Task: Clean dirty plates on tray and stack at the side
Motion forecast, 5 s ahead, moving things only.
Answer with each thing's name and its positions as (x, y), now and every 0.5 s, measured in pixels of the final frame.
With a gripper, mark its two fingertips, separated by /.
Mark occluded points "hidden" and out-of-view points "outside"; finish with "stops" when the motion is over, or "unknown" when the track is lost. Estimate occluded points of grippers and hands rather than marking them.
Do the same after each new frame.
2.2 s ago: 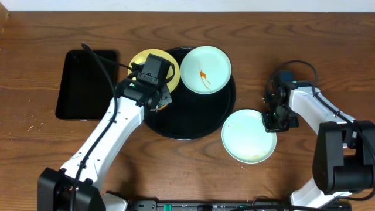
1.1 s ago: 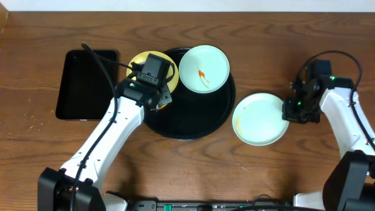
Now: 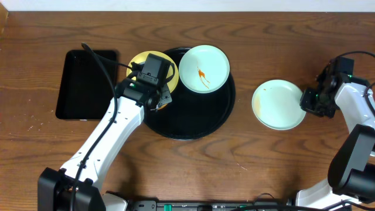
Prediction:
stained pale green plate: (204, 69) (204, 69) (204, 69) (204, 69) (206, 71) (207, 72) (211, 74) (215, 76) (217, 78) stops
stained yellow plate: (153, 75) (153, 75) (153, 75) (153, 74) (155, 71) (156, 70) (160, 70) (164, 69) (168, 69) stops
robot's right gripper: (304, 107)/(309, 110) (288, 93)/(298, 97) (218, 82)/(231, 83) (207, 98)/(218, 99) (208, 103)/(219, 104) (209, 107)/(221, 108) (211, 113)/(223, 114) (214, 122)/(227, 122) (212, 109)/(224, 109) (232, 73)/(248, 73) (240, 72)/(251, 72)

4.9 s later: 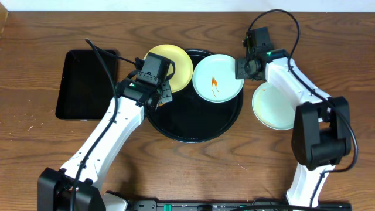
stained pale green plate: (218, 78) (219, 82) (214, 98) (201, 111) (195, 114) (194, 114) (190, 112) stops
orange sponge: (161, 100) (161, 100) (161, 100) (161, 100) (162, 100) (164, 101) (166, 102) (167, 103) (167, 103) (168, 104) (176, 111)
robot's left gripper: (156, 91)/(157, 91) (156, 91)/(157, 91) (156, 91)/(157, 91) (157, 91)/(158, 91) (159, 93)/(161, 92) (161, 93)/(162, 93) (163, 95)/(164, 95) (163, 97)/(164, 97) (163, 97)/(164, 97) (164, 98)/(165, 97) (173, 106)/(175, 105)
robot's right gripper: (238, 71)/(253, 70) (244, 76)/(244, 76) (242, 95)/(242, 95) (216, 107)/(221, 106) (210, 101)/(220, 100) (215, 104)/(216, 104) stops

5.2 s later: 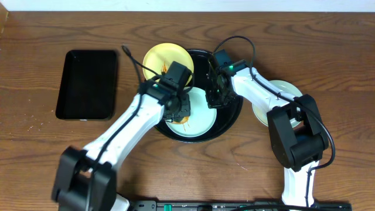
orange sponge: (180, 114) (187, 114) (189, 119) (188, 115) (185, 110) (184, 109) (183, 108) (181, 112) (180, 115) (179, 119) (181, 121)
robot's left gripper: (178, 111)/(179, 111) (186, 109)/(187, 109) (186, 117)/(187, 117) (190, 103)/(191, 103) (176, 115)/(177, 115) (197, 107)/(198, 107) (176, 104)/(177, 104) (188, 116)/(189, 116) (183, 103)/(184, 103) (182, 120)/(183, 119) (189, 100)/(190, 100)

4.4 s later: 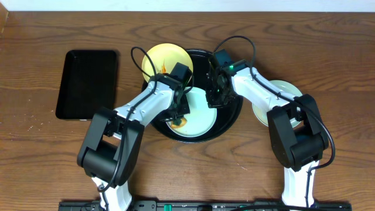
orange sponge: (179, 118) (181, 120) (182, 122) (184, 122) (186, 114) (175, 105) (162, 103) stops
robot's left gripper: (177, 118)/(178, 118) (194, 102)/(195, 102) (173, 109)/(174, 109) (186, 122)/(187, 122) (188, 115)/(189, 115) (167, 101)/(168, 101) (158, 100)/(160, 99) stops
robot's right gripper: (214, 105)/(214, 105) (214, 105)/(214, 105) (213, 105)/(213, 105) (213, 105)/(213, 105) (208, 108)/(213, 108) (210, 107)/(210, 107) (214, 103)/(214, 103) (226, 91)/(226, 91) (211, 99)/(220, 98) (208, 103)/(215, 101) (209, 103)/(209, 103)

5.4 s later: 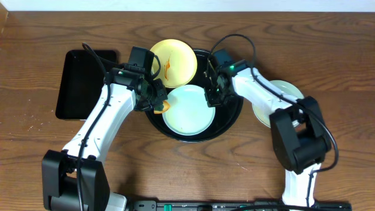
stained pale green plate: (189, 110) (196, 101) (197, 102) (196, 107) (196, 108) (196, 108) (196, 108) (197, 109) (198, 109) stops
robot's right gripper: (213, 102)/(213, 102) (220, 93)/(220, 93) (221, 94)/(221, 94) (222, 94)/(222, 94) (222, 92)/(222, 92) (221, 97)/(221, 97) (219, 99)/(222, 98) (220, 100)/(220, 100) (224, 102)/(224, 102) (224, 97)/(224, 97) (220, 102)/(226, 101)

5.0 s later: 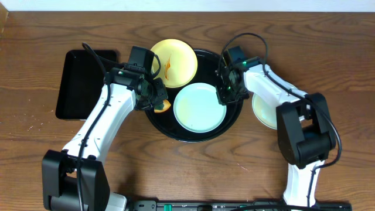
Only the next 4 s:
stained pale green plate: (200, 108) (198, 108) (203, 98) (220, 98) (271, 95) (278, 103) stops
orange sponge: (162, 103) (162, 103) (162, 103) (162, 103) (162, 103) (162, 102) (162, 102) (154, 98) (139, 93)
robot's left gripper: (159, 99)/(160, 98) (159, 99)/(160, 98) (159, 99)/(160, 98) (159, 99)/(160, 98) (159, 98)/(160, 98) (159, 98)/(160, 98) (159, 98)/(160, 98) (152, 96)/(153, 95) (135, 92)/(136, 91)
robot's right gripper: (220, 102)/(226, 101) (221, 103)/(221, 103) (229, 90)/(229, 90) (250, 92)/(250, 92) (301, 100)/(301, 100) (305, 111)/(309, 113) (297, 102)/(307, 106) (248, 70)/(265, 71) (202, 59)/(217, 58)

